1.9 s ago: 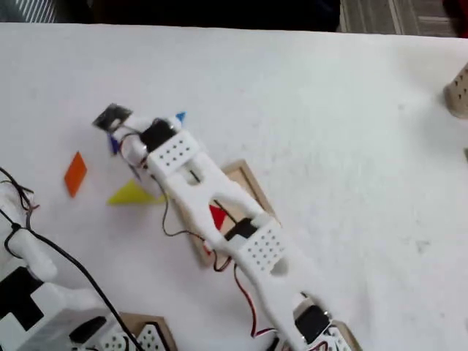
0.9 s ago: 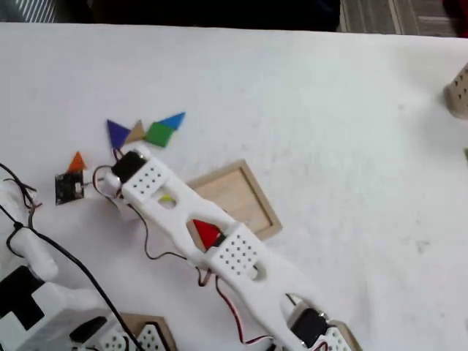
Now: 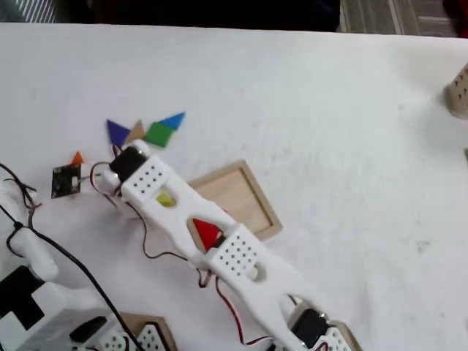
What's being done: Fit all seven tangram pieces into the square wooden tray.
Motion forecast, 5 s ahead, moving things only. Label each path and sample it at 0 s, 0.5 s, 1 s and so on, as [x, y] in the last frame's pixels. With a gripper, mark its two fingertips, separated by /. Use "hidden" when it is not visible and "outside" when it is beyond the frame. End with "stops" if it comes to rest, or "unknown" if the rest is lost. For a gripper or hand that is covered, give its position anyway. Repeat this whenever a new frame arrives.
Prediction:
yellow triangle: [156, 196] [160, 194] [186, 179] [197, 179] [182, 196] [182, 196] [182, 196] [183, 197] [186, 204] [189, 220] [190, 231]
red triangle: [205, 222] [205, 222] [219, 213] stops
square wooden tray: [227, 212] [227, 212] [241, 211] stops
left gripper: [26, 206]/[37, 205] [29, 208]/[39, 207] [29, 208]/[39, 207] [29, 208]/[39, 207] [38, 206]/[49, 205] [87, 198]/[98, 198] [127, 193]/[139, 194] [159, 189]/[172, 191] [169, 188]/[182, 191] [184, 190]/[197, 194] [191, 194]/[203, 198]
right gripper: [128, 214]/[155, 189] [135, 212]/[158, 189] [161, 178]/[184, 162] [183, 168]/[205, 154] [198, 172]/[222, 157] [238, 166]/[259, 155] [273, 198]/[293, 190] [300, 231]/[319, 224] stops

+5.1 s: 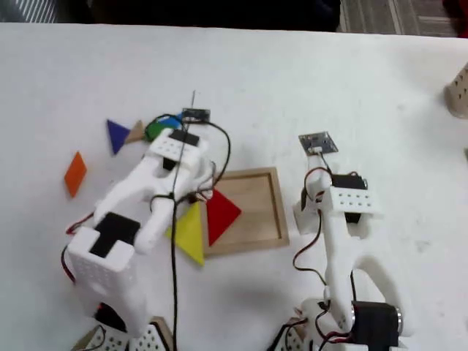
yellow triangle: [190, 233] [190, 233] [190, 234] [190, 235] [186, 234] [189, 244] [189, 245] [182, 244] stops
left gripper: [192, 195]/[204, 199] [176, 204]/[186, 210] [178, 224]/[200, 242] [181, 227]/[208, 251] [169, 226]/[197, 243] [179, 230]/[209, 252] [177, 231]/[210, 249] [166, 235]/[196, 251] stops

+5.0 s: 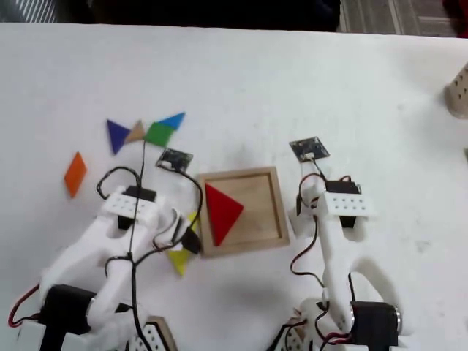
yellow triangle: [179, 243] [190, 229] [195, 229] [199, 232] [210, 244] [217, 258] [225, 275] [226, 276] [226, 276] [224, 274] [222, 270]
red triangle: [222, 212] [242, 210] [247, 210] [251, 211] [261, 214] [263, 214] stops
square wooden tray: [243, 211] [261, 210] [267, 210] [271, 210] [280, 210] stops
left gripper: [166, 235]/[196, 252] [178, 224]/[195, 234] [184, 225]/[198, 234] [189, 227]/[202, 237] [201, 239]/[213, 249] [208, 249]/[220, 260] [219, 266]/[229, 277] [218, 261]/[227, 272] [208, 254]/[218, 264] [211, 261]/[230, 282] [212, 268]/[231, 291]
right gripper: [298, 236]/[317, 229] [298, 236]/[317, 229] [298, 236]/[317, 229] [298, 236]/[317, 229] [298, 236]/[317, 229] [301, 235]/[321, 229] [305, 232]/[326, 228] [309, 231]/[332, 229] [310, 232]/[334, 230] [333, 231]/[356, 234] [340, 229]/[362, 233]

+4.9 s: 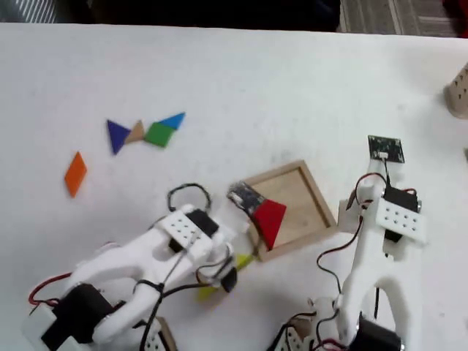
yellow triangle: [218, 268] [235, 273] [231, 255] [208, 209] stops
red triangle: [265, 214] [268, 216] [273, 211] stops
left gripper: [208, 266]/[228, 290] [223, 274]/[238, 295] [216, 257]/[230, 271] [195, 216]/[207, 226] [198, 209]/[203, 221] [200, 211]/[208, 226] [200, 204]/[207, 219] [202, 208]/[209, 226] [204, 210]/[211, 229] [203, 203]/[210, 221] [202, 199]/[210, 216]

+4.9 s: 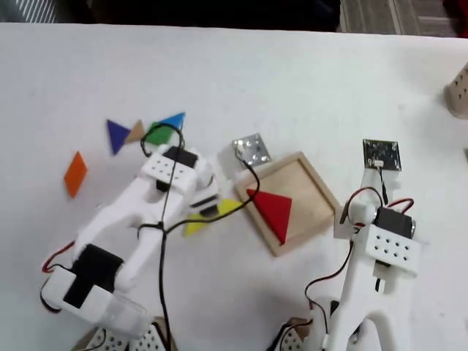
yellow triangle: [208, 210] [208, 210] [208, 211] [207, 212] [197, 209] [181, 206] [180, 208] [180, 208] [180, 208] [180, 207] [171, 208]
left gripper: [202, 200]/[209, 216] [203, 197]/[211, 216] [207, 196]/[216, 218] [211, 194]/[221, 220] [212, 193]/[222, 215] [204, 189]/[212, 201] [168, 189]/[177, 197] [91, 225]/[102, 225] [64, 243]/[75, 240] stops
right gripper: [336, 235]/[358, 238] [336, 235]/[358, 238] [335, 235]/[358, 238] [335, 235]/[358, 238] [335, 235]/[358, 238] [335, 235]/[357, 238] [331, 236]/[353, 239] [283, 238]/[305, 229] [216, 231]/[239, 219] [177, 219]/[205, 209] [157, 213]/[195, 204]

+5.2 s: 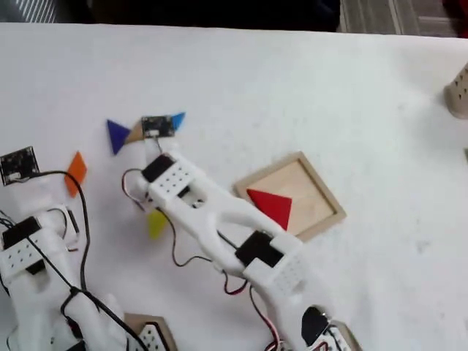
yellow triangle: [165, 209] [166, 212] [178, 205] [216, 182] [224, 174] [226, 186] [227, 198] [230, 206] [236, 211] [235, 211] [230, 208]
right gripper: [148, 213]/[192, 203] [140, 226]/[183, 211] [150, 221]/[190, 206] [187, 192]/[218, 180] [197, 176]/[225, 167] [196, 188]/[224, 176] [196, 200]/[223, 186] [197, 210]/[223, 195] [200, 217]/[226, 202] [197, 220]/[223, 204] [192, 219]/[218, 203]

